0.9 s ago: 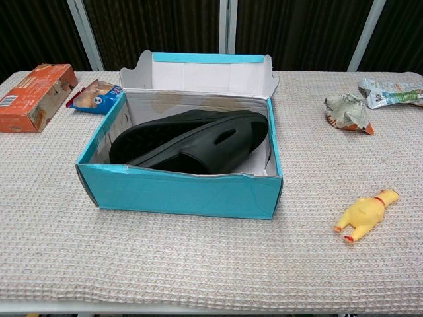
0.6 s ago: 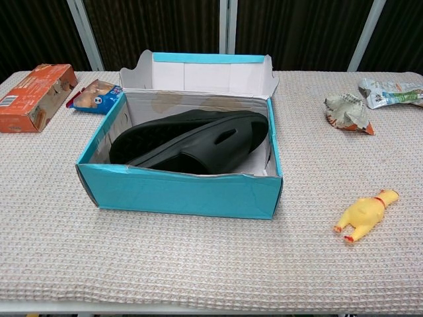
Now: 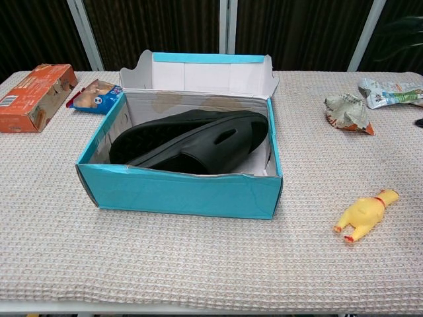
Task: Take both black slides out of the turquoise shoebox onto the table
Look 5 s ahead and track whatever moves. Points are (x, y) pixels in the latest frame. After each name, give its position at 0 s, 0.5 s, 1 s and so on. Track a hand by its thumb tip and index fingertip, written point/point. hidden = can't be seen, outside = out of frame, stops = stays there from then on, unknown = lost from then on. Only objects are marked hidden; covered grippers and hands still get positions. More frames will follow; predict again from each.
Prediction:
black slide sandal: (200, 145) (200, 145) (200, 145) (199, 147) (196, 140) (192, 92) (321, 20) (391, 120) (370, 121) (358, 122) (358, 122)
black slide sandal: (183, 137) (183, 137) (183, 137) (184, 138) (188, 142) (192, 141) stops
turquoise shoebox: (187, 142) (187, 142) (187, 142) (189, 143) (197, 145) stops
right robot hand: (415, 123)/(375, 59) (208, 135)/(163, 98) (181, 162)/(148, 135) (187, 174)/(146, 145) (182, 158)/(153, 129) (185, 87)/(170, 58) outside (395, 107)/(377, 78) (403, 91)/(405, 56) (407, 81)/(422, 43) outside

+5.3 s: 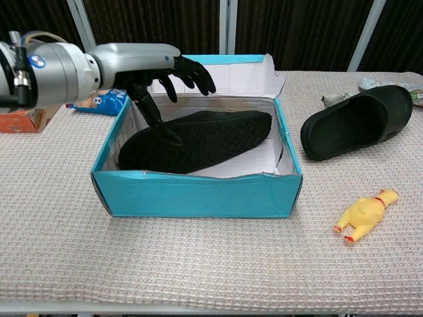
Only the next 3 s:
black slide sandal: (194, 141) (194, 141) (195, 142) (188, 132) (83, 34) (64, 112) (73, 136)
left robot hand: (182, 143)/(213, 91) (197, 151)/(227, 101) (194, 159)/(215, 118) (192, 139)/(210, 104) (96, 34)/(112, 1) (69, 113)/(74, 79) (61, 123)/(70, 73)

